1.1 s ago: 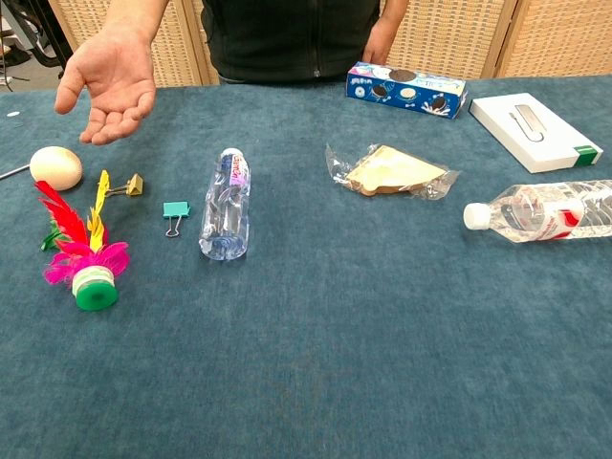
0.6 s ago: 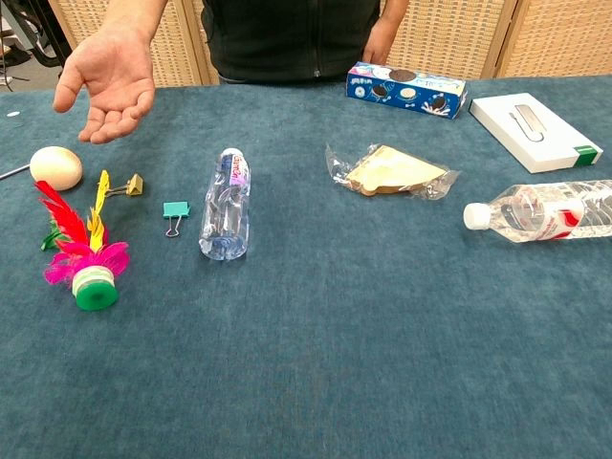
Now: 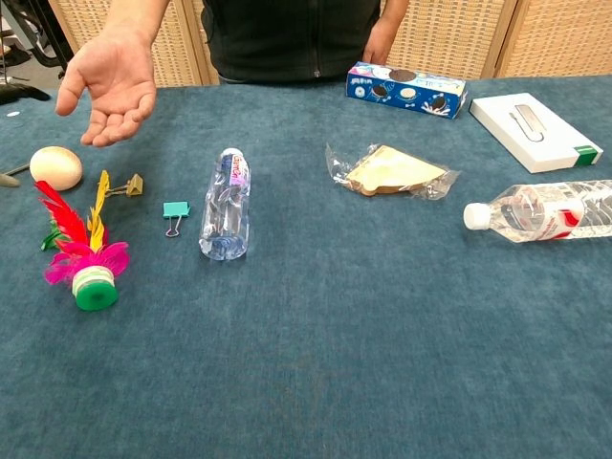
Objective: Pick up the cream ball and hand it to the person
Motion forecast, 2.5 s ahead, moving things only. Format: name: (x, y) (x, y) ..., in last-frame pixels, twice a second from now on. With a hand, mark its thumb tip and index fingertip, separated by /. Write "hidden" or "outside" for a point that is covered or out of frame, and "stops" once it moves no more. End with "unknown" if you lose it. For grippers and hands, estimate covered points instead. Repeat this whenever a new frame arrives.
cream ball: (56, 168) (56, 168) (21, 132) hidden (81, 80) (85, 95)
five-fingered robot hand: (19, 184)/(49, 98) (63, 195)/(86, 153) (34, 158)/(43, 119) outside (96, 115)/(109, 63) outside
human hand on the left: (62, 112)/(85, 142) (61, 112)/(83, 142) (61, 112)/(83, 142) (55, 112)/(76, 142) (48, 107)/(63, 136) (49, 106)/(62, 131)

